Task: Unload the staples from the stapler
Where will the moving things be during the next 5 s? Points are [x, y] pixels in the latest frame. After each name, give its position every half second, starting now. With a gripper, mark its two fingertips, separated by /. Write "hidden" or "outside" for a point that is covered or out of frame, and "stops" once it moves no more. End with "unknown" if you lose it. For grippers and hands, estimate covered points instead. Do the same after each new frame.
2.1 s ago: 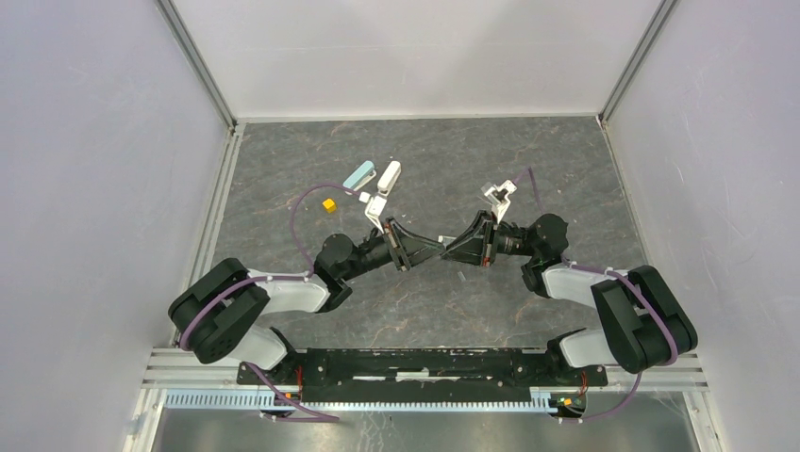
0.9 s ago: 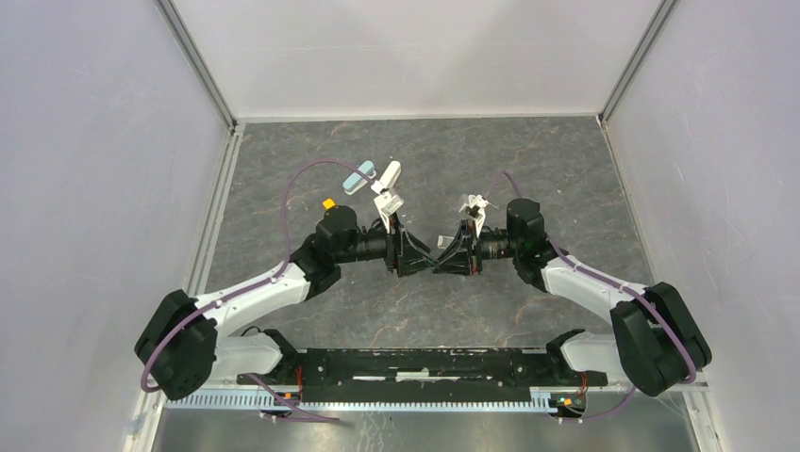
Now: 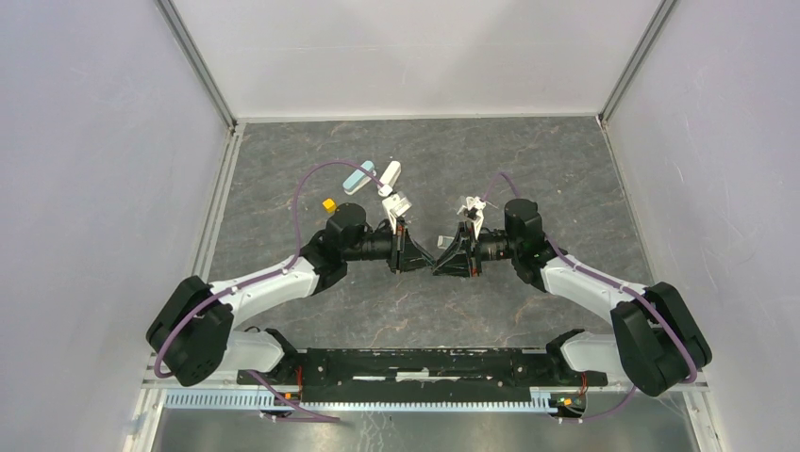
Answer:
robot's left gripper: [435, 261]/[435, 262] [434, 259]/[435, 260] [426, 261]/[426, 262] [430, 255]/[430, 256] [435, 255]/[435, 256] [435, 254]/[435, 255] [437, 257]/[437, 258] [437, 256]/[437, 257] [436, 254]/[437, 257] [409, 227]/[419, 238] [409, 223]/[422, 221]
robot's right gripper: [432, 271]/[432, 268] [432, 279]/[431, 264] [439, 276]/[433, 254] [438, 272]/[433, 258] [436, 269]/[433, 259] [435, 268]/[433, 260] [437, 265]/[435, 258] [437, 264]/[435, 259] [437, 263]/[436, 260] [436, 255]/[436, 252] [460, 229]/[462, 227]

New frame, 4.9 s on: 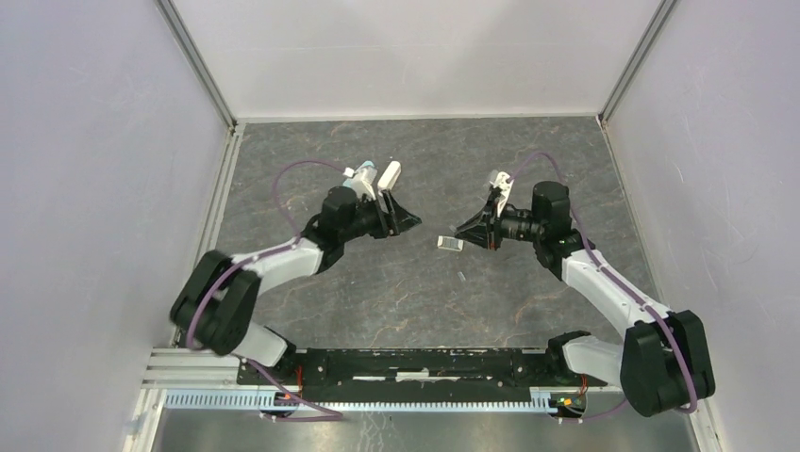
robot's left gripper: [404, 222]/[419, 220] [440, 215]/[443, 214] [447, 227]/[449, 227] [440, 241]/[442, 241] [433, 242]/[437, 241] [415, 241]/[421, 241] [372, 235]/[383, 237] [359, 247]/[372, 250] stops
robot's right gripper: [456, 232]/[457, 229] [468, 226]/[469, 224] [469, 226]/[470, 224] [469, 226]/[471, 224] [470, 229]/[472, 227] [464, 232]/[466, 229] [455, 235]/[456, 232] [456, 247]/[456, 244] stops

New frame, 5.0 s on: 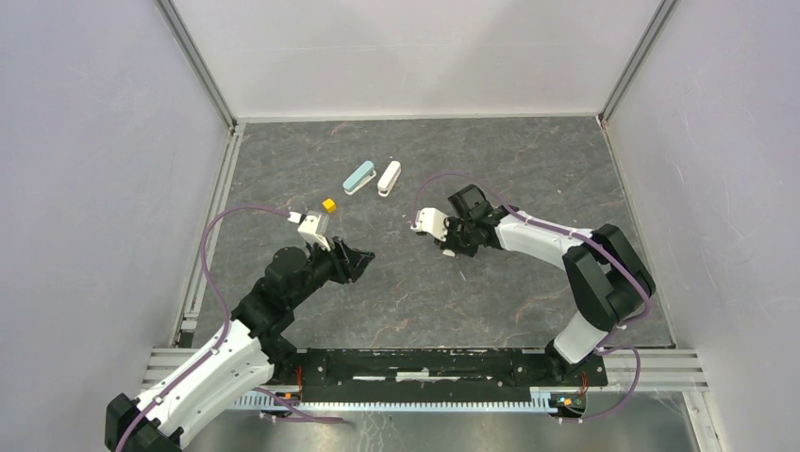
robot's right gripper: [455, 250]/[456, 246] [454, 247]/[454, 244] [453, 247]/[454, 244] [453, 248]/[454, 243] [451, 250]/[453, 242] [452, 239]/[453, 235] [455, 243]/[456, 241] [456, 245]/[457, 243] [455, 246]/[456, 244] [468, 231]/[470, 228] [465, 238]/[467, 235]

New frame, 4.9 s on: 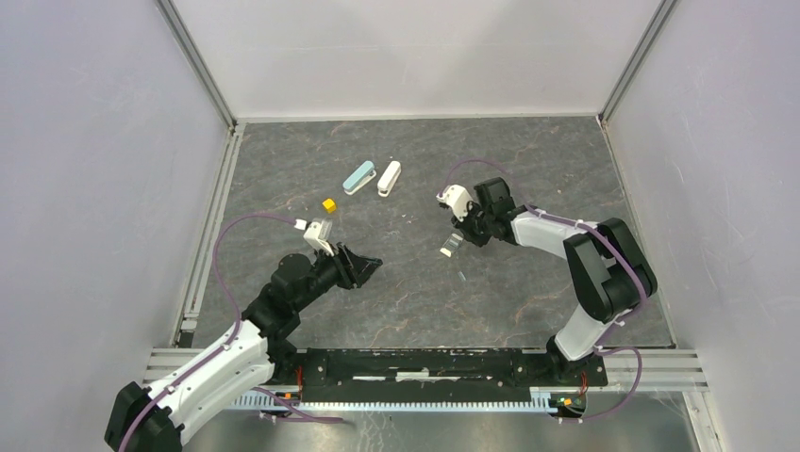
robot's right gripper: [466, 237]/[468, 234] [459, 242]/[461, 240] [458, 245]/[460, 242] [445, 244]/[447, 240] [442, 250]/[443, 246] stops

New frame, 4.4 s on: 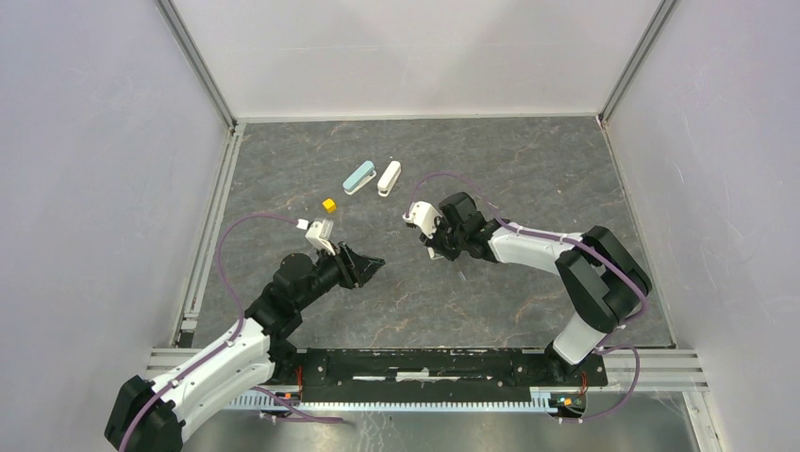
robot's left gripper: [373, 259]/[383, 260] [373, 259]/[383, 260] [372, 259]/[382, 260] [372, 258]/[382, 260] [372, 258]/[382, 260] [373, 259]/[383, 260] [372, 259]/[382, 260] [376, 259]/[389, 261] [368, 253]/[386, 256] [411, 259]/[426, 260] [461, 278]/[475, 277]
robot's right gripper: [435, 250]/[437, 245] [439, 246]/[441, 241] [439, 245]/[441, 241] [439, 246]/[441, 242] [439, 246]/[442, 240] [439, 246]/[442, 241] [440, 242]/[443, 237] [440, 244]/[446, 231] [462, 273]/[470, 255] [482, 252]/[494, 237] [492, 243]/[506, 229]

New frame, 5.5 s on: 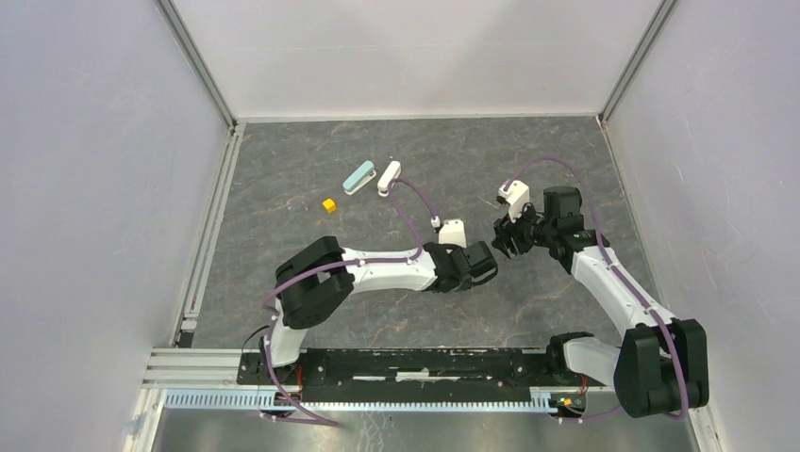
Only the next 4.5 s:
robot's left gripper: [454, 280]/[460, 279] [454, 275]/[459, 274] [455, 273]/[458, 273] [459, 275]/[459, 275] [452, 276]/[452, 276] [435, 269]/[437, 269] [462, 263]/[475, 263] [454, 272]/[469, 273] [451, 277]/[463, 278] [454, 278]/[460, 279]
robot's right gripper: [493, 243]/[506, 228] [492, 243]/[506, 228] [492, 242]/[506, 228] [491, 243]/[505, 228] [489, 244]/[502, 229] [477, 251]/[490, 232] [496, 237]/[514, 222] stops

